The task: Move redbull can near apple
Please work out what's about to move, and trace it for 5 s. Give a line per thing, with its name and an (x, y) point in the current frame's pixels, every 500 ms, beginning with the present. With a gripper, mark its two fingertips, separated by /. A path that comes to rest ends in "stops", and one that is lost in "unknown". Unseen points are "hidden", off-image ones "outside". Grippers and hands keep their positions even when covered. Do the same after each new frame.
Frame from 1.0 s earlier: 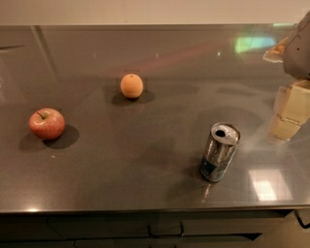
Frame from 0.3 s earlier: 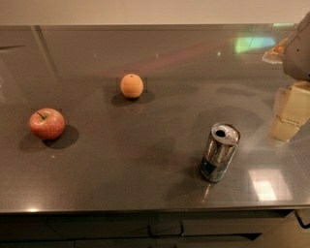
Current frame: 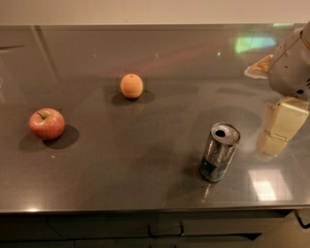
silver and blue Red Bull can: (219, 152) (219, 152) (219, 152) (219, 152) (214, 145) (199, 134) (169, 119) (137, 117) (113, 115) (93, 117) (69, 123)
robot gripper: (263, 159)/(245, 74) (251, 174)/(228, 87) (237, 174)/(218, 102) (223, 166)/(210, 117) (211, 155)/(202, 120) (194, 141)/(189, 114) (163, 127)/(160, 99) (131, 124)/(128, 96) (105, 123)/(104, 95) (83, 122)/(83, 96) (59, 126)/(61, 101)

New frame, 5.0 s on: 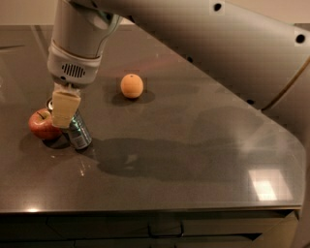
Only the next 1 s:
robot gripper: (59, 126)/(61, 101) (55, 132)/(59, 99) (54, 145)/(63, 87)

